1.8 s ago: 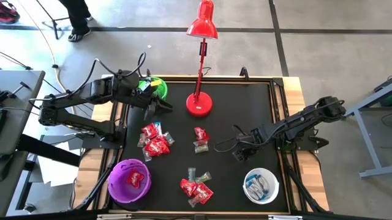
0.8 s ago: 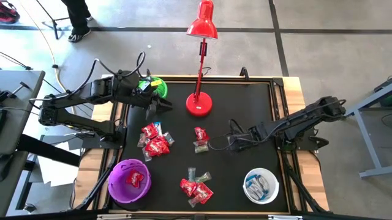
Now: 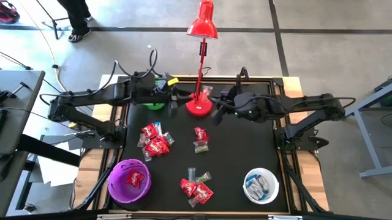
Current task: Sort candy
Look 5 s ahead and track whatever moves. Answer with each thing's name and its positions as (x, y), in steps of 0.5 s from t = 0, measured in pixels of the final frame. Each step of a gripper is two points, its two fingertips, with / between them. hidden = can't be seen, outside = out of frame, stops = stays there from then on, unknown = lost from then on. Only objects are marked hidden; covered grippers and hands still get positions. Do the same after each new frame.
clear-wrapped reddish candy: (206, 92) (204, 95) (202, 94) (202, 94) (198, 93) (179, 87) (164, 82) hidden hidden hidden (156, 98)
left gripper: (192, 100)/(194, 94) (197, 95)/(197, 87) (200, 95)/(199, 88) (202, 95)/(200, 92) (198, 94)/(197, 92) (180, 89)/(179, 86) (162, 84)/(161, 82) (144, 84)/(145, 81) (144, 86)/(146, 83) (149, 93)/(153, 88) (154, 101)/(162, 94)
right gripper: (208, 98)/(209, 96) (204, 100)/(205, 98) (200, 100)/(202, 98) (201, 100)/(203, 97) (202, 101)/(205, 95) (206, 103)/(210, 95) (209, 103)/(213, 93) (205, 96)/(211, 86) (206, 93)/(212, 83) (206, 103)/(210, 94) (206, 116)/(208, 107)

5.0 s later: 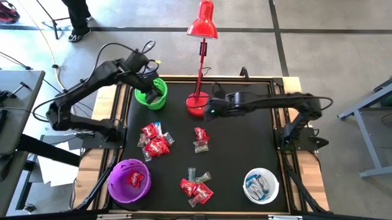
red candy packet: (201, 134) (202, 135) (202, 137) (201, 137) (200, 136) (195, 125) hidden (177, 88) (177, 82) (176, 84) (180, 84)
left gripper: (154, 101)/(162, 94) (150, 97)/(158, 92) (148, 99)/(154, 95) (148, 100)/(154, 96) (148, 101)/(154, 97) (147, 100)/(153, 96) (154, 94)/(157, 88) (168, 86)/(167, 78) (177, 87)/(176, 80) (177, 89)/(176, 81) (179, 91)/(179, 84)
right gripper: (206, 116)/(208, 107) (200, 135)/(202, 126) (200, 138)/(201, 131) (200, 137)/(201, 132) (200, 136)/(200, 133) (194, 125)/(195, 122) (183, 105)/(184, 102) (177, 91)/(178, 89) (178, 86)/(180, 83) stops

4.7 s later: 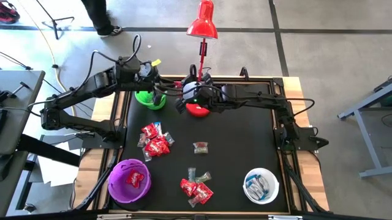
red candy packet: (178, 85) (181, 84) (180, 85) (178, 86) (178, 87) (179, 89) (176, 96) (167, 108) (158, 120) (151, 130) hidden
left gripper: (178, 90)/(177, 82) (180, 92)/(180, 85) (179, 92)/(179, 85) (179, 91)/(178, 85) (179, 91)/(178, 85) (180, 93)/(180, 88) (176, 98)/(176, 96) (166, 111)/(167, 108) (157, 123)/(158, 121) (147, 137)/(149, 135) (137, 156)/(139, 154)
right gripper: (178, 88)/(180, 86) (181, 87)/(183, 85) (180, 88)/(182, 86) (179, 89)/(181, 87) (179, 90)/(180, 88) (180, 92)/(182, 89) (181, 98)/(186, 90) (187, 103)/(192, 94) (192, 109)/(198, 99) (198, 116)/(204, 106) (202, 130)/(209, 120)

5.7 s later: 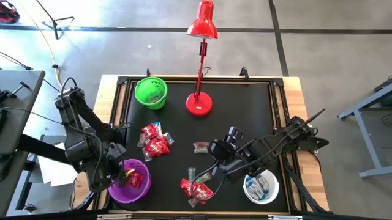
clear-wrapped yellow-green candy: (203, 178) (203, 178) (203, 178) (203, 178) hidden hidden (203, 178) hidden (205, 169) hidden (209, 166)
left gripper: (123, 183)/(126, 182) (124, 182)/(136, 176) (141, 163)/(150, 152) (151, 141)/(153, 133) (149, 134)/(149, 127) (149, 132)/(149, 126) (149, 134)/(148, 127) (149, 136)/(148, 129) (148, 137)/(147, 131) (147, 140)/(146, 133) (146, 141)/(146, 135)
right gripper: (208, 150)/(216, 141) (207, 145)/(215, 137) (206, 132)/(211, 122) (199, 153)/(200, 143) (199, 178)/(197, 169) (206, 190)/(199, 182) (206, 188)/(198, 181) (204, 192)/(196, 184) (202, 196)/(195, 187) (202, 195)/(195, 186) (206, 188)/(198, 179)

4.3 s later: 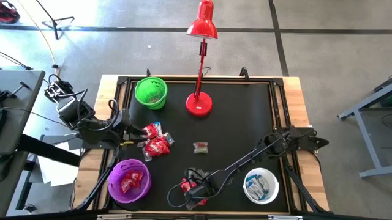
red candy packet: (202, 197) hidden hidden hidden hidden hidden hidden hidden (209, 185) (195, 175) (191, 161)
right gripper: (201, 198)/(194, 189) (204, 191)/(197, 182) (206, 186)/(199, 178) (206, 186)/(199, 177) (207, 186)/(199, 177) (207, 189)/(201, 181) (208, 189)/(202, 181) (209, 187)/(204, 181) (208, 185)/(205, 182) (198, 179)/(198, 176) (191, 164)/(193, 161)

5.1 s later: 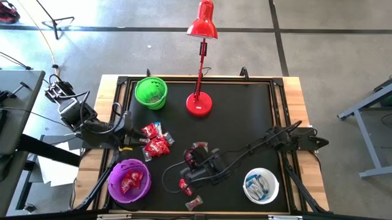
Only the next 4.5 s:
red candy packet: (190, 158) (175, 142) (164, 133) (167, 129) (166, 129) (165, 128) (165, 129) (160, 135) (147, 152) (125, 174)
left gripper: (147, 144)/(147, 136) (153, 139)/(153, 131) (159, 134)/(158, 126) (159, 135)/(159, 126) (161, 135)/(160, 127) (163, 135)/(161, 127) (164, 134)/(163, 129) (159, 138)/(159, 136) (145, 152)/(147, 150) (123, 174)/(126, 172)
right gripper: (190, 161)/(192, 158) (175, 145)/(177, 143) (165, 138)/(167, 136) (167, 135)/(169, 133) (167, 135)/(169, 132) (167, 135)/(169, 132) (166, 136)/(170, 132) (170, 138)/(178, 131) (183, 140)/(191, 131) (194, 143)/(203, 133)

